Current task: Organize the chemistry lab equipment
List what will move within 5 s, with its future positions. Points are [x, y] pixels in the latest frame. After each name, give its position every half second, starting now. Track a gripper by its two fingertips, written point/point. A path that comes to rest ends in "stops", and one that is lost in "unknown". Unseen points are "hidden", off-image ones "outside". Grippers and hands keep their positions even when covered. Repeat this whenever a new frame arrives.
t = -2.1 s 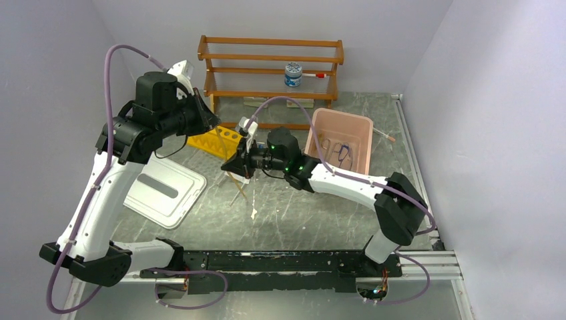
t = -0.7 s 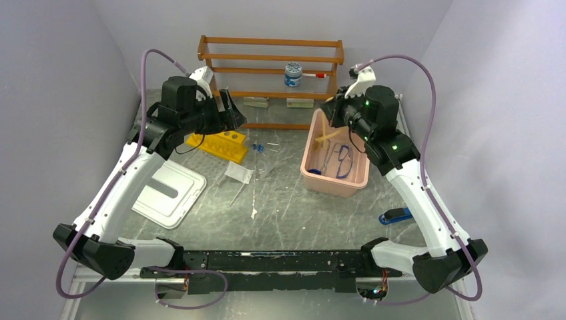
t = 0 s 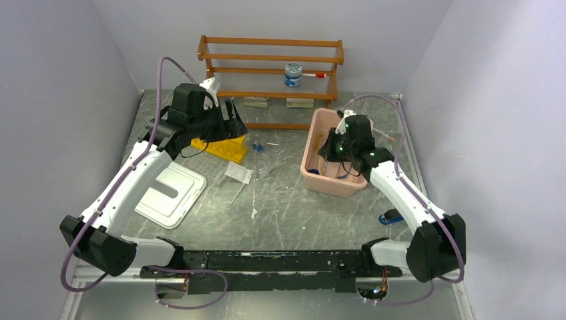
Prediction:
thin white rod: [238, 194] [238, 194] [238, 194] [238, 194] [238, 194] [238, 194] [238, 194] [248, 175] [262, 151] [264, 150] [292, 137]
robot's left gripper: [226, 133]/[247, 130] [226, 137]/[247, 133] [224, 141]/[247, 138] [221, 163]/[244, 161] [231, 184]/[243, 185] [238, 187]/[244, 189] [244, 185]/[244, 186] [253, 164]/[253, 164] [265, 154]/[265, 154] [268, 150]/[268, 150] [259, 140]/[277, 145]
robot's right gripper: [320, 152]/[320, 152] [320, 142]/[320, 142] [319, 126]/[328, 130] [295, 123]/[306, 124] [268, 148]/[275, 148] [273, 146]/[278, 147] [280, 143]/[284, 144] [273, 144]/[281, 145] [265, 138]/[275, 140] [265, 140]/[265, 140] [299, 120]/[300, 120]

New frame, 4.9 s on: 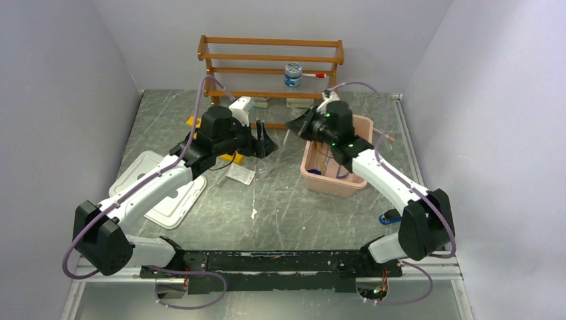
thin white rod: [287, 136] [324, 144] [325, 159] stops
clear plastic funnel: [264, 165] [264, 165] [264, 165] [264, 165] [264, 165] [264, 165] [266, 159] [271, 141] [278, 124] [286, 117] [291, 120]
robot's left gripper: [259, 142]/[277, 146] [260, 135]/[278, 139] [265, 138]/[282, 141] [267, 139]/[284, 141] [258, 149]/[277, 150] [256, 168]/[271, 168] [265, 171]/[272, 170] [269, 163]/[270, 163] [274, 132]/[274, 132] [286, 124]/[286, 124] [284, 128]/[290, 130]
robot's right gripper: [288, 124]/[288, 124] [330, 124]/[331, 124] [324, 147]/[324, 147] [323, 151]/[324, 151] [322, 138]/[331, 141] [293, 136]/[303, 138] [292, 136]/[301, 138] [292, 133]/[303, 135] [302, 110]/[313, 117] [299, 109]/[303, 113] [301, 111]/[301, 111]

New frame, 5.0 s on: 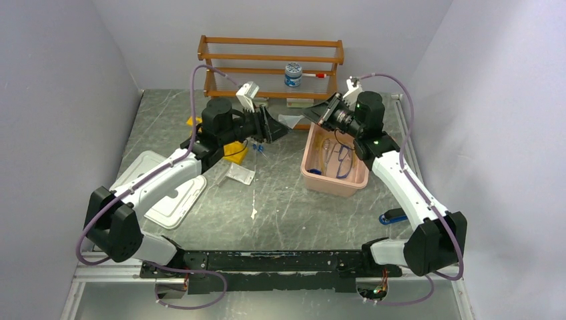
clear plastic funnel: [291, 120] [326, 142] [342, 162] [342, 167] [342, 167] hidden hidden hidden [342, 167] stops
robot's left gripper: [283, 127]/[291, 130] [278, 127]/[290, 132] [281, 131]/[292, 135] [277, 132]/[290, 137] [247, 144]/[264, 143] [217, 162]/[233, 156] [211, 170]/[225, 161] [198, 177]/[212, 167] [188, 174]/[201, 163] [191, 172]/[205, 162] [200, 163]/[214, 153]
robot's right gripper: [302, 111]/[303, 111] [339, 123]/[339, 123] [344, 159]/[344, 159] [346, 166]/[352, 166] [328, 139]/[338, 140] [257, 152]/[270, 148] [234, 176]/[247, 168] [230, 181]/[241, 170] [232, 174]/[234, 173] [236, 164]/[236, 164] [295, 113]/[295, 113]

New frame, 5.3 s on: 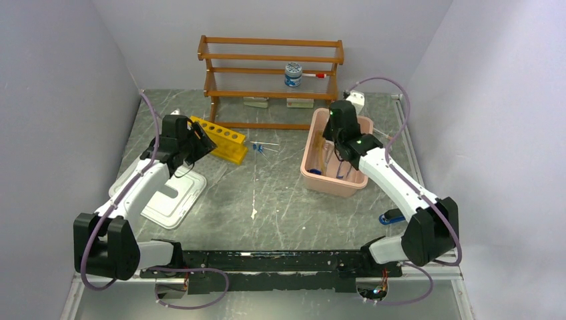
robot's left gripper: [202, 154]/[215, 145] [207, 152]/[219, 144] [208, 151]/[220, 144] [199, 143]/[214, 136] [206, 136]/[223, 131] [212, 137]/[227, 132] stops
robot's right gripper: [330, 127]/[330, 127] [339, 156]/[339, 156] [331, 149]/[339, 152] [292, 132]/[303, 131] [262, 146]/[274, 142] [265, 149]/[272, 145] [271, 147]/[275, 143] [268, 148]/[275, 141] [263, 142]/[273, 133] [267, 151]/[272, 147] [269, 155]/[271, 153]

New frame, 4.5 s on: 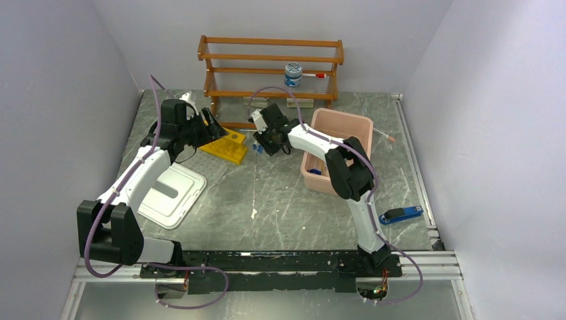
blue-capped test tube: [268, 149] [268, 149] [264, 147] [260, 145] [256, 144] [254, 143] hidden hidden hidden hidden hidden
robot's left gripper: [212, 138]/[226, 133] [212, 139]/[226, 133] [217, 145]/[233, 136] [247, 138]/[256, 131] [252, 142]/[255, 139] [250, 140]/[251, 140] [201, 142]/[202, 142] [188, 151]/[189, 151] [188, 153]/[188, 153] [185, 155]/[186, 155] [186, 162]/[186, 161]
robot's right gripper: [267, 152]/[272, 148] [269, 155]/[271, 153] [274, 149]/[275, 149] [262, 142]/[262, 141] [261, 146]/[261, 145] [257, 153]/[266, 141] [262, 156]/[274, 148] [262, 157]/[276, 150] [262, 158]/[275, 152] [260, 155]/[273, 149] [259, 156]/[271, 150]

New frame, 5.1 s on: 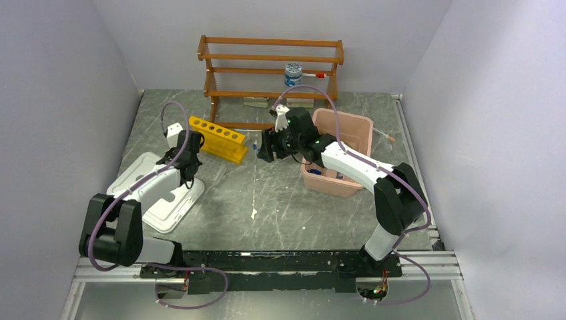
blue-capped test tube: [264, 154] [264, 154] [264, 154] [264, 154] hidden hidden [260, 137] [259, 138] [256, 141] [254, 144] hidden
robot's left gripper: [186, 163]/[187, 162] [187, 159]/[188, 158] [183, 159]/[192, 156] [173, 138]/[194, 128] [194, 131]/[213, 124] [200, 134]/[221, 125] [230, 140]/[245, 131] [250, 139]/[258, 133] [256, 142]/[257, 141] [255, 142]/[256, 142] [213, 142]/[215, 142]
robot's right gripper: [258, 155]/[271, 149] [258, 155]/[271, 149] [259, 155]/[271, 149] [255, 150]/[269, 145] [265, 160]/[275, 156] [267, 159]/[268, 159] [272, 157]/[274, 156] [264, 148]/[265, 147] [262, 151]/[264, 150] [257, 156]/[269, 145] [263, 156]/[277, 147]

